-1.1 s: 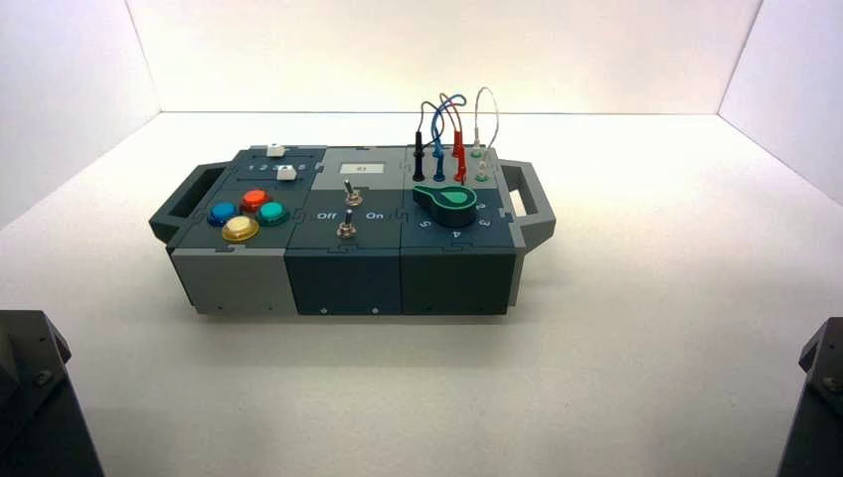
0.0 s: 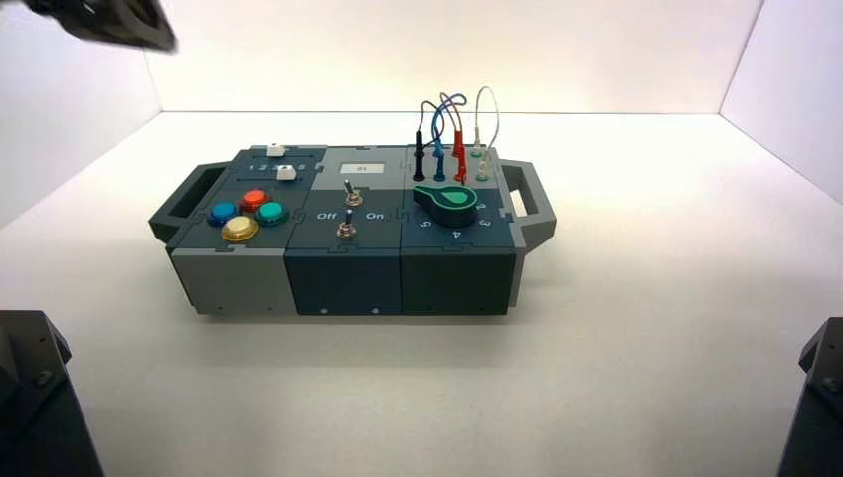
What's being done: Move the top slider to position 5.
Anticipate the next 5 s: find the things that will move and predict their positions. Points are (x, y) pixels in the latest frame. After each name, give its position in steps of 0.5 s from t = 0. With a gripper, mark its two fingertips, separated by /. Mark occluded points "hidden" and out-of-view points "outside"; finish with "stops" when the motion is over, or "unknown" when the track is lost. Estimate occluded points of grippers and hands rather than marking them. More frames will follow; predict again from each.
white slider knob: (275, 150) (275, 150) (275, 150) (275, 150) (275, 150) (278, 150) (282, 150) (289, 150) (300, 150) (306, 150) (306, 150)
robot's left gripper: (151, 44)/(151, 44) (207, 68)/(207, 68) (251, 125)/(252, 125) (267, 130)/(267, 130) (264, 139)/(264, 139) (263, 141)/(264, 141) (273, 145)/(273, 145) (280, 147)/(280, 147) (292, 148)/(292, 148) (300, 151)/(300, 151) (257, 120)/(257, 120)

